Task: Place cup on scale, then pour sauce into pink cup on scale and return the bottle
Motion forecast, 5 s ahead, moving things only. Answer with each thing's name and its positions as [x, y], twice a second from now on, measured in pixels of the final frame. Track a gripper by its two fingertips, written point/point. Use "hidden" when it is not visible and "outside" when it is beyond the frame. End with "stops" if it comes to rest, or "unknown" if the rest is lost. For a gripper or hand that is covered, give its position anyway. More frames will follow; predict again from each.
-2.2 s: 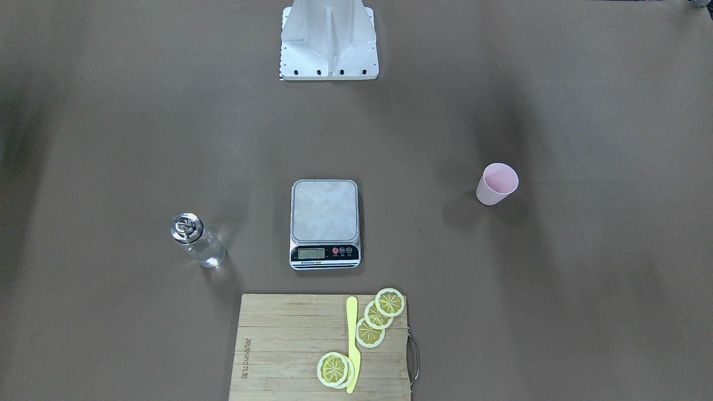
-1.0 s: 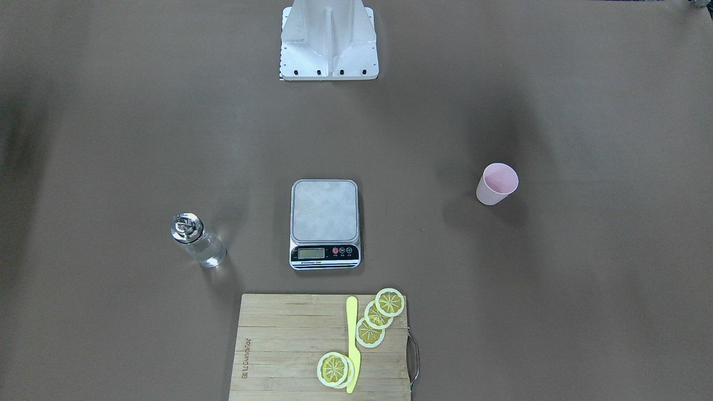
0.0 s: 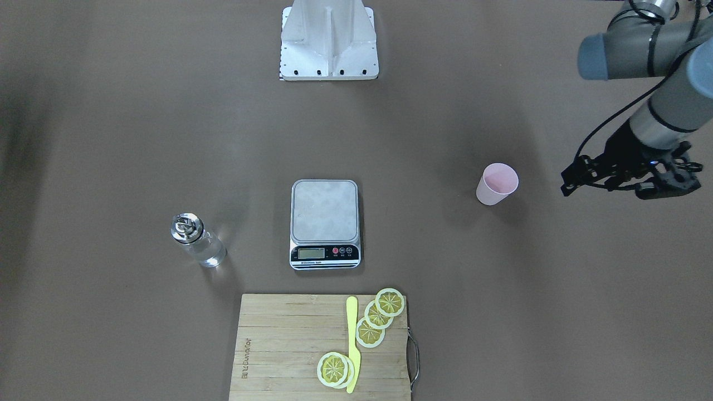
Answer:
pink cup: [497, 184] [497, 184] [496, 183] [494, 182] [493, 182] [482, 182] [439, 186] [384, 193] [328, 199] stops
robot's left gripper: [607, 187]/[566, 191] [546, 182]/[507, 187] [544, 176]/[506, 181] [533, 173]/[498, 176] [513, 175]/[505, 176] [506, 175]/[505, 175] [436, 165]/[435, 165] [362, 177]/[361, 177] [344, 189]/[343, 189] [340, 186]/[339, 186] [362, 185]/[338, 194]
robot's right gripper: outside outside outside outside outside outside outside outside [39, 145]/outside [83, 129]/[19, 142] [105, 129]/[41, 145]

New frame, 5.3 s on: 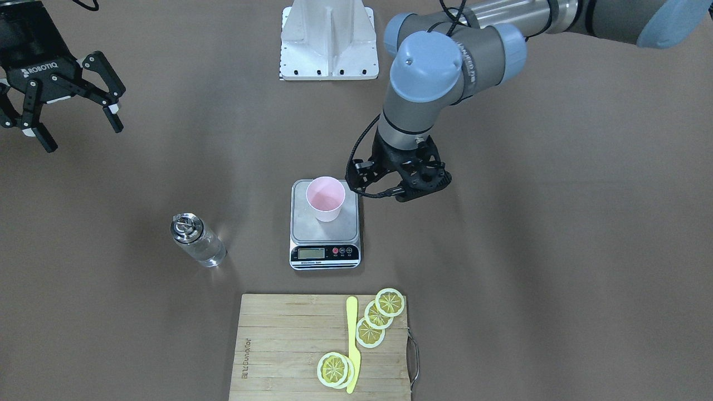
clear glass bottle with metal spout: [198, 241] [198, 241] [198, 241] [198, 241] [198, 241] [198, 241] [199, 241] [199, 241] [200, 240] [204, 234] [211, 220]
robot's left gripper: [402, 178]/[362, 190] [448, 176]/[407, 188] [460, 179]/[419, 191] [463, 180]/[422, 193] [464, 181]/[423, 194] [464, 182]/[423, 195] [465, 182]/[424, 195] [465, 182]/[424, 195] [465, 182]/[424, 195] [466, 182]/[425, 195] [485, 186]/[443, 197]
robot's right gripper: [118, 132]/[56, 149] [169, 144]/[119, 156] [195, 177]/[151, 187] [209, 191]/[167, 201] [212, 211]/[167, 221] [213, 227]/[167, 237] [214, 233]/[168, 242] [217, 234]/[173, 243] [216, 243]/[183, 250] [217, 244]/[180, 251] [239, 215]/[206, 217]

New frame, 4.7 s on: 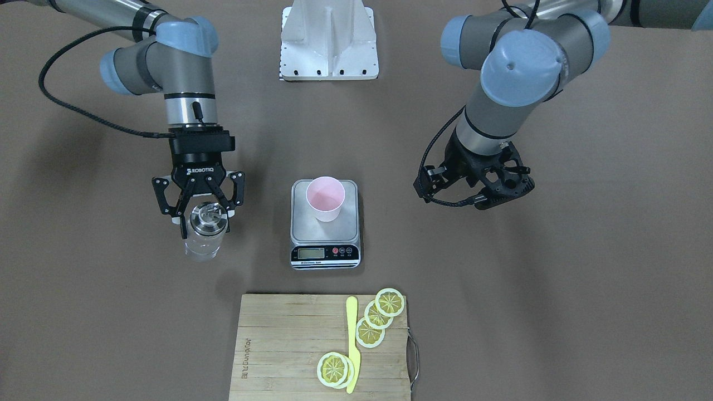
clear glass bottle with metal spout: [205, 231] [216, 212] [224, 200] [228, 201] [235, 204] [239, 198] [234, 199] [226, 204] [218, 208] [209, 202] [200, 195]
robot's left gripper: [469, 183]/[429, 197] [508, 189]/[466, 198] [536, 192]/[493, 201] [543, 194]/[500, 201] [546, 200]/[503, 208] [548, 202]/[505, 210] [549, 203]/[507, 211] [551, 202]/[508, 211] [549, 200]/[505, 208] [546, 196]/[502, 204] [547, 196]/[503, 203]
robot's right gripper: [222, 233]/[185, 238] [246, 204]/[217, 203] [232, 201]/[214, 195] [240, 206]/[229, 198] [242, 211]/[236, 199] [245, 204]/[241, 190] [249, 203]/[242, 189] [256, 209]/[240, 200] [233, 211]/[202, 210] [195, 195]/[158, 197] [198, 183]/[164, 191]

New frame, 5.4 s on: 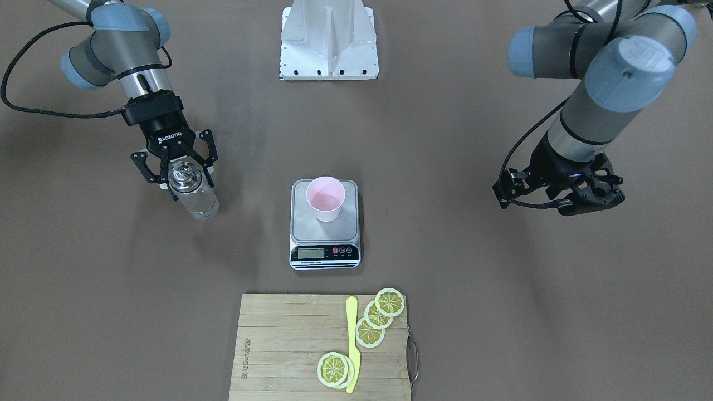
clear glass bottle with metal spout: [193, 189] [191, 192] [189, 194] [188, 196] [187, 198] stops
robot's right gripper: [210, 187]/[179, 198] [210, 191]/[179, 203] [206, 193]/[175, 205] [204, 195]/[174, 206] [204, 197]/[174, 209] [203, 197]/[173, 209] [202, 199]/[173, 211] [204, 198]/[175, 211] [205, 197]/[175, 211] [197, 186]/[156, 205] [184, 159]/[145, 177]

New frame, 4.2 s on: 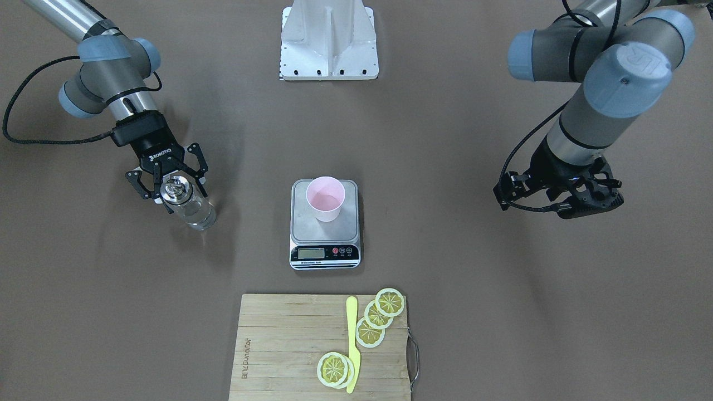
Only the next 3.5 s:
robot's left gripper: [548, 197]/[504, 205] [547, 197]/[504, 205] [540, 196]/[497, 204] [515, 188]/[471, 195] [628, 195]/[577, 198] outside outside outside
robot's right gripper: [208, 191]/[167, 210] [190, 180]/[150, 197] [180, 150]/[141, 170] [99, 164]/[56, 183] outside outside outside outside

